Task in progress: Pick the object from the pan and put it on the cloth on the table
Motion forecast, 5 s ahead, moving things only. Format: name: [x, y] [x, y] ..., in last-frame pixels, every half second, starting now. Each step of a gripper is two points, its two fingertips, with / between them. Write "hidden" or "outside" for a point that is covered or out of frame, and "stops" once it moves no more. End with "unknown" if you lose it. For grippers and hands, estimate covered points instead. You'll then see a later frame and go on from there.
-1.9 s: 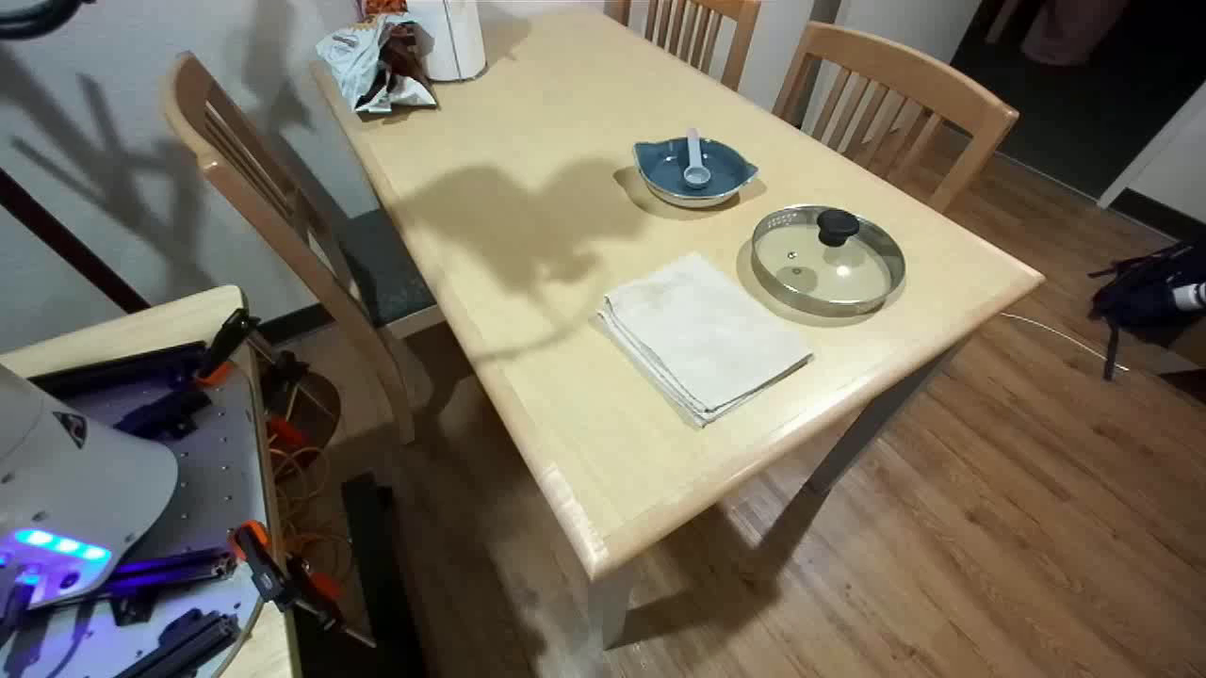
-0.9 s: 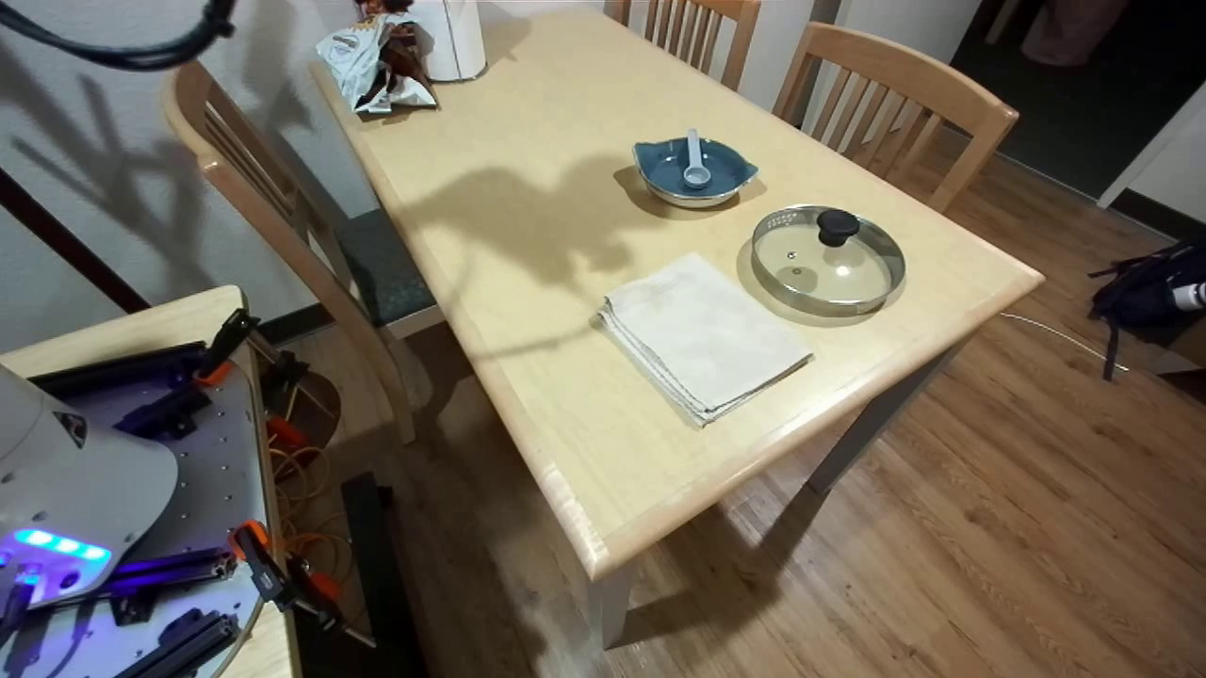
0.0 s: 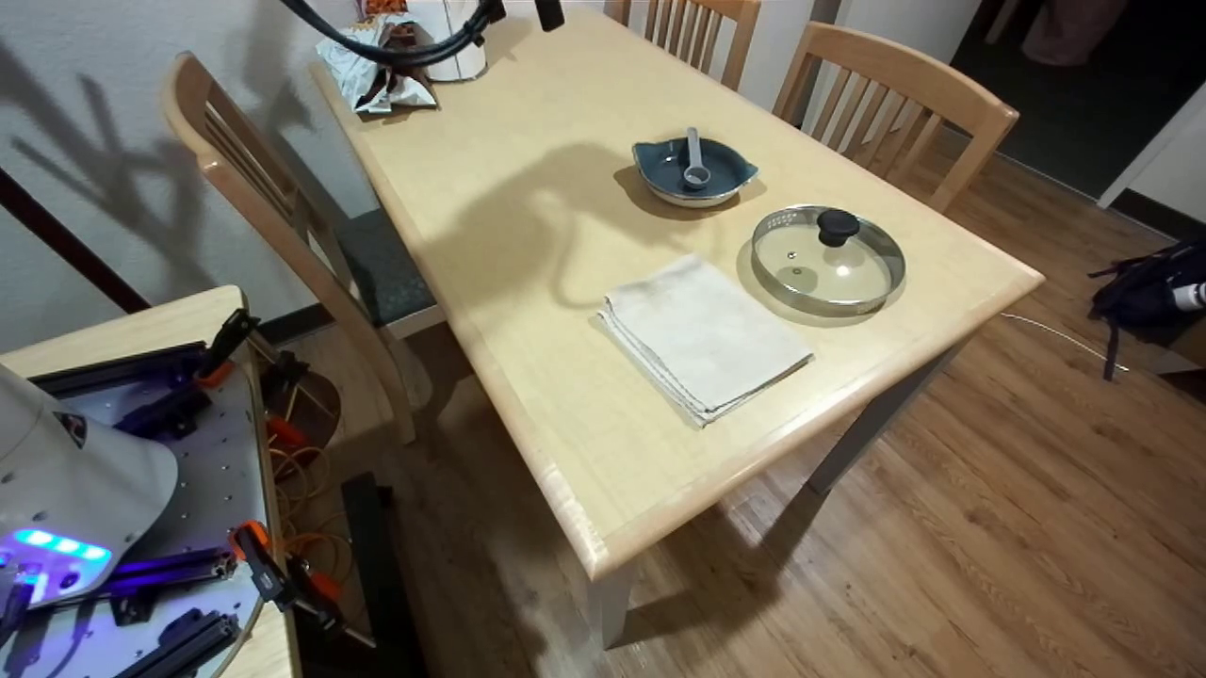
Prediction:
gripper: [553, 27]/[501, 20] [611, 45]/[540, 37] [631, 57]/[554, 46] [678, 107]/[594, 93] [700, 104]/[621, 98] [700, 141]/[640, 151] [694, 145]/[639, 159] [686, 138]/[639, 157] [691, 140]/[645, 160] [733, 89]/[681, 113] [757, 167]/[705, 187]

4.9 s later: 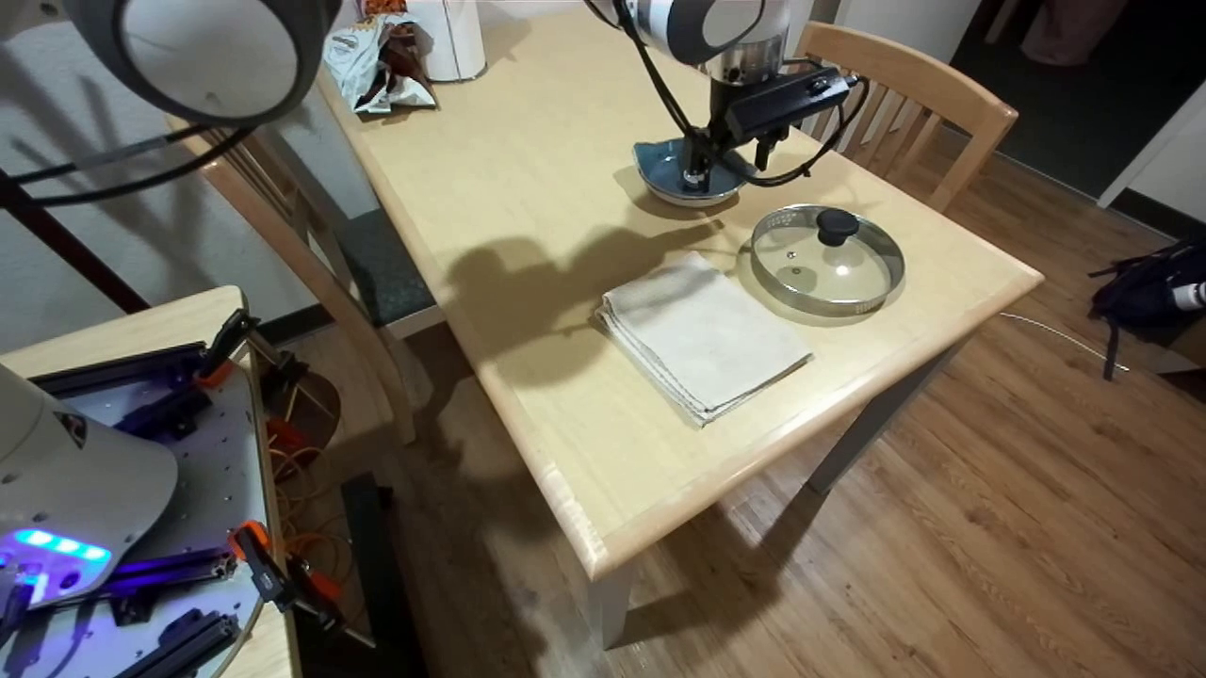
gripper: [759, 169]/[707, 189] [743, 160]/[693, 180] [707, 148]/[661, 166] [701, 158]/[660, 178] [708, 152]/[667, 174] [713, 150]/[673, 174] [743, 127]/[698, 156] [733, 132]/[687, 158] [707, 128]/[671, 149] [700, 143]/[686, 151] [701, 148]/[698, 149]

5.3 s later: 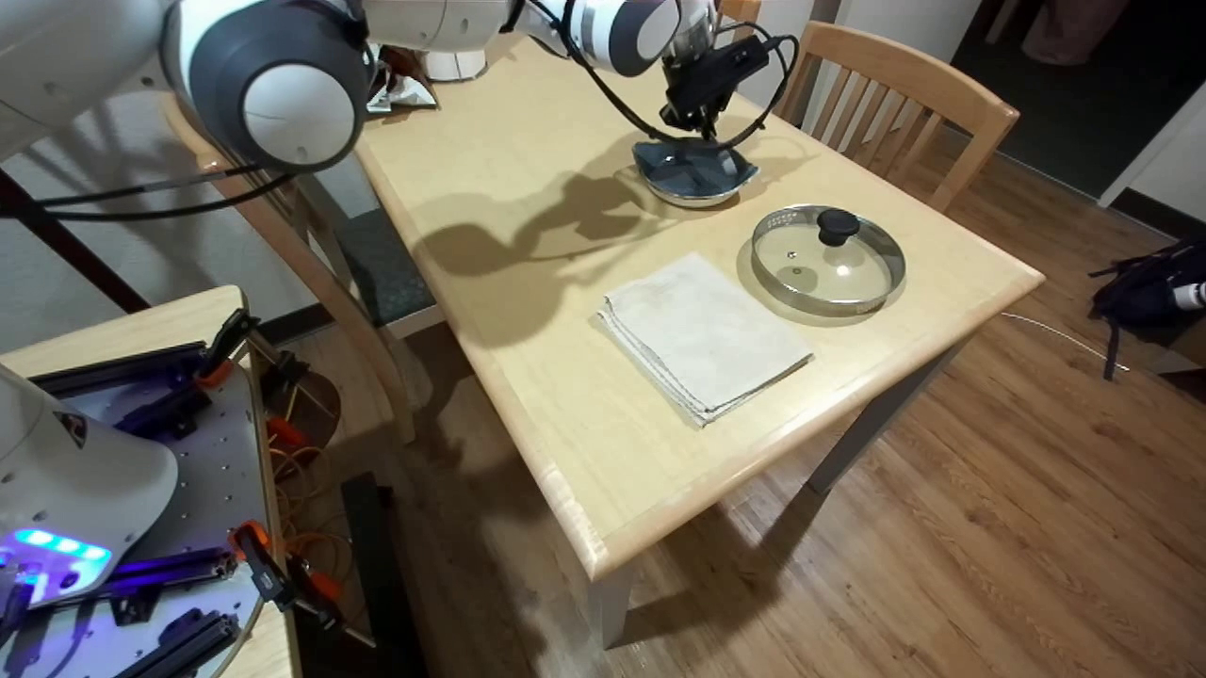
light blue measuring spoon: [720, 149] [728, 137] [718, 145] [681, 174] [645, 190] [614, 203] [592, 206] [573, 211] [567, 222] [582, 246] [625, 251]
gripper: [711, 135]/[709, 136] [728, 95]/[725, 97] [722, 132]/[719, 134] [678, 166]/[675, 168] [653, 178]/[650, 180] [628, 189]/[625, 191] [601, 215]/[597, 216] [588, 208]/[584, 209] [567, 217]/[563, 217] [574, 229]/[570, 229] [619, 229]/[615, 230]

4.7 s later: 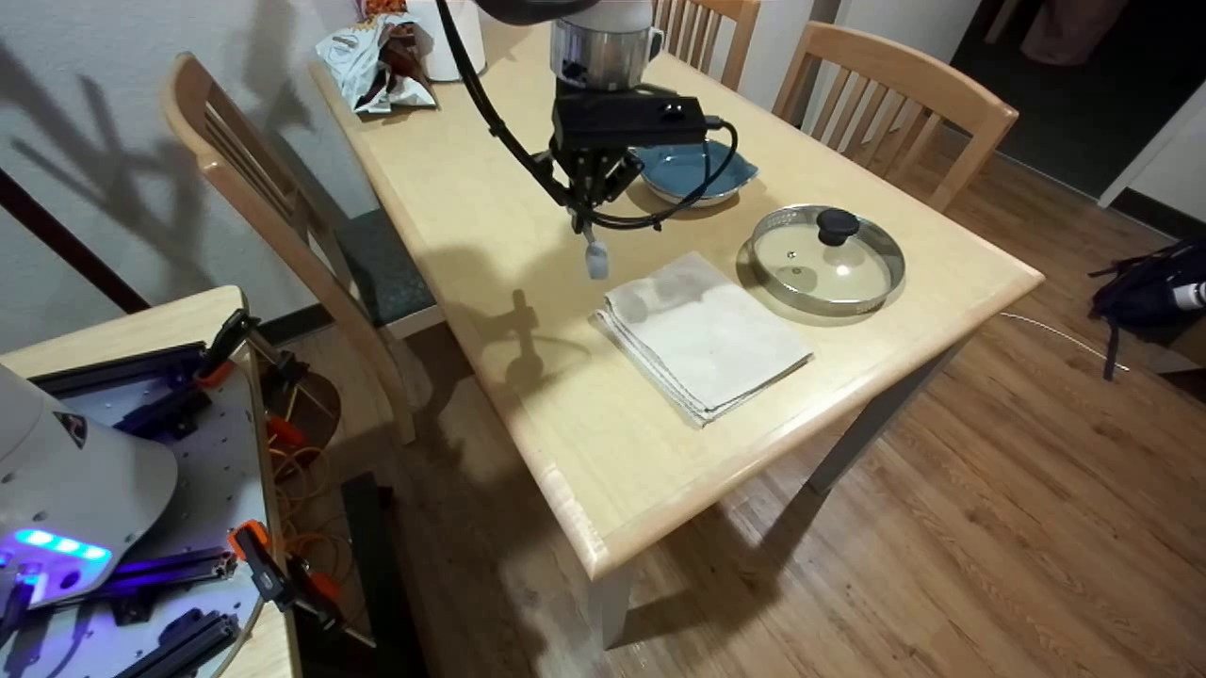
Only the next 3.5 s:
light blue measuring spoon: [594, 245] [652, 255] [692, 288] [713, 298] [719, 290] [711, 292] [703, 304] [688, 304]
gripper: [584, 230]/[580, 230] [643, 237]/[639, 238] [679, 266]/[675, 267] [705, 290]/[701, 292] [704, 261]/[701, 263] [694, 265]/[691, 267] [703, 275]/[682, 289] [664, 277]/[613, 298]

